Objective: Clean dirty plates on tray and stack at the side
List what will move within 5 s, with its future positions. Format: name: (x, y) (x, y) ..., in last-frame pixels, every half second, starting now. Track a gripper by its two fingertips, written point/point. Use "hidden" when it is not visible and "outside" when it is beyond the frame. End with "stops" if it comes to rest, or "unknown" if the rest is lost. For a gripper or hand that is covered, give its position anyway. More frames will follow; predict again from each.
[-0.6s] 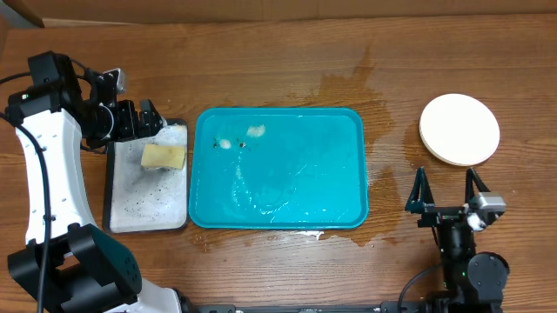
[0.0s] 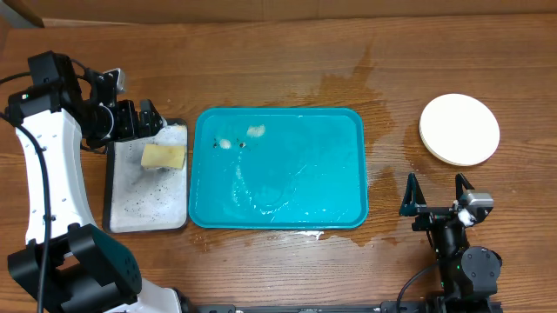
robot's left gripper: (125, 132)/(164, 122) (126, 132)/(164, 123) (123, 130)/(162, 122) (120, 121)/(176, 129) (149, 175)/(200, 185) (154, 144)/(213, 166) (156, 169)/(208, 178) (159, 182)/(205, 185) stops

